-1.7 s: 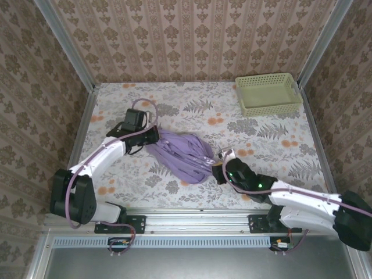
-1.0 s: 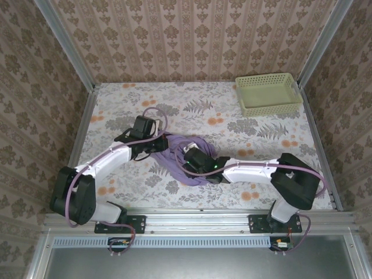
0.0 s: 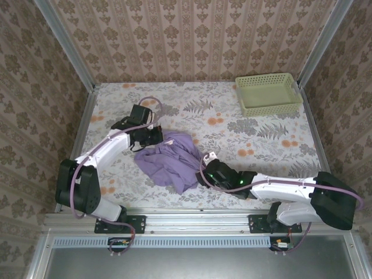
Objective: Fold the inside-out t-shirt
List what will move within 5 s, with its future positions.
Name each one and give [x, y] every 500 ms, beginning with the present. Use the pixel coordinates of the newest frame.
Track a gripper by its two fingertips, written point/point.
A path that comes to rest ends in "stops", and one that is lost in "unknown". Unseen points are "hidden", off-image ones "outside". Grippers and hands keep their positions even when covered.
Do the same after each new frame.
purple t-shirt: [172, 162] [176, 163] [180, 165] [185, 166] [194, 165] [201, 148] [189, 160] [194, 162] [194, 161] [192, 161] [189, 162]
robot's left gripper: [161, 139]/[161, 139] [160, 139]/[160, 139] [160, 140]/[160, 140] [156, 147]/[168, 147] [168, 155]/[171, 156] [168, 123]/[168, 123] [157, 145]/[167, 147] [158, 163]/[169, 164] [163, 161]/[164, 161] [157, 123]/[157, 123] [160, 157]/[169, 159]
robot's right gripper: [199, 172]/[206, 168] [182, 159]/[189, 155] [192, 158]/[192, 158] [198, 163]/[199, 162] [200, 154]/[200, 153] [226, 137]/[227, 137] [206, 158]/[211, 158] [190, 152]/[208, 145] [190, 149]/[191, 148] [211, 123]/[212, 123] [207, 156]/[207, 156]

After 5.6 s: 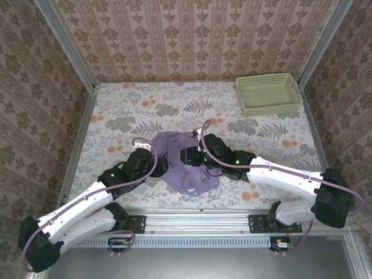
purple t-shirt: [185, 162] [186, 162] [186, 161] [187, 161] [187, 161] [190, 155] [188, 158] [190, 137] [194, 116] [192, 139] [190, 142]
robot's left gripper: [152, 161]/[165, 161] [174, 158]/[193, 164] [181, 167]/[191, 171] [176, 171]/[186, 175] [178, 171]/[179, 172] [163, 145]/[163, 145] [147, 119]/[147, 119] [153, 69]/[153, 69] [141, 116]/[141, 116] [130, 164]/[138, 161] [168, 170]/[179, 169]
robot's right gripper: [181, 152]/[190, 151] [218, 147]/[234, 146] [216, 162]/[232, 161] [206, 169]/[218, 168] [214, 162]/[214, 162] [227, 139]/[227, 139] [230, 127]/[230, 127] [230, 82]/[230, 82] [205, 135]/[206, 135] [191, 172]/[202, 167] [208, 146]/[218, 146]

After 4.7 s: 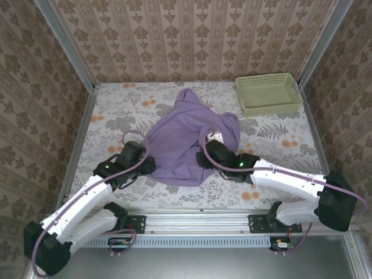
purple t-shirt: [191, 141] [189, 142] [189, 142] [190, 144] [192, 147] stops
robot's left gripper: [141, 165]/[151, 163] [180, 168]/[193, 168] [191, 164]/[194, 164] [175, 168]/[175, 168] [181, 158]/[194, 160] [188, 164]/[191, 164] [178, 166]/[178, 166] [181, 171]/[182, 171] [180, 166]/[180, 166] [179, 168]/[179, 168] [176, 172]/[176, 172]
robot's right gripper: [200, 154]/[212, 152] [204, 145]/[214, 146] [210, 148]/[210, 148] [224, 161]/[224, 161] [218, 167]/[223, 167] [209, 161]/[219, 161] [218, 158]/[218, 158] [212, 165]/[220, 164] [195, 172]/[201, 171] [194, 161]/[203, 160] [191, 165]/[194, 164]

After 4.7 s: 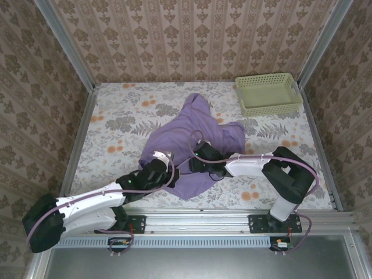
robot's left gripper: [178, 170]/[178, 170] [174, 172]/[174, 172] [172, 175]/[172, 175] [180, 173]/[186, 174] [172, 170]/[182, 174] [201, 174]/[214, 186] [201, 178]/[207, 183] [188, 185]/[189, 185] [182, 180]/[182, 180] [171, 178]/[178, 180] [172, 174]/[185, 180]
robot's right gripper: [193, 163]/[203, 162] [190, 164]/[191, 164] [201, 170]/[201, 170] [208, 172]/[208, 172] [210, 167]/[220, 165] [244, 167]/[257, 172] [239, 168]/[251, 174] [209, 174]/[219, 173] [205, 168]/[210, 167] [197, 169]/[208, 166] [200, 168]/[208, 167]

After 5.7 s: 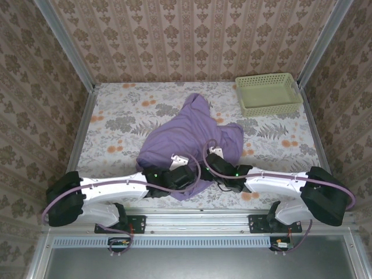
robot's left gripper: [177, 175]/[183, 177] [172, 175]/[172, 175] [163, 172]/[163, 172] [170, 176]/[170, 176] [171, 175]/[171, 175] [167, 171]/[167, 171] [164, 166]/[164, 166] [165, 164]/[165, 164] [168, 168]/[168, 168] [171, 174]/[171, 174] [173, 170]/[173, 170]
robot's right gripper: [199, 168]/[210, 167] [197, 170]/[202, 169] [205, 165]/[205, 165] [198, 171]/[206, 169] [191, 174]/[198, 171] [197, 163]/[197, 163] [198, 153]/[201, 152] [189, 165]/[197, 161] [203, 165]/[203, 165] [209, 176]/[210, 176] [204, 168]/[205, 168]

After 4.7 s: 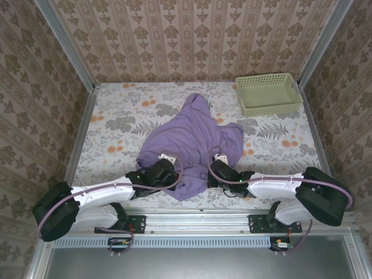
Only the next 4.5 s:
robot's left gripper: [176, 176]/[176, 176] [167, 166]/[167, 166] [167, 166]/[177, 170] [180, 166]/[191, 173] [184, 162]/[184, 162] [184, 163]/[184, 163] [187, 161]/[187, 161] [188, 160]/[188, 160] [171, 159]/[178, 161] [180, 170]/[185, 174]
robot's right gripper: [210, 175]/[211, 175] [202, 167]/[202, 167] [200, 172]/[201, 172] [196, 172]/[196, 172] [201, 172]/[201, 171] [204, 164]/[205, 163] [196, 175]/[204, 170] [192, 166]/[192, 165] [192, 170]/[192, 170] [190, 170]/[190, 170]

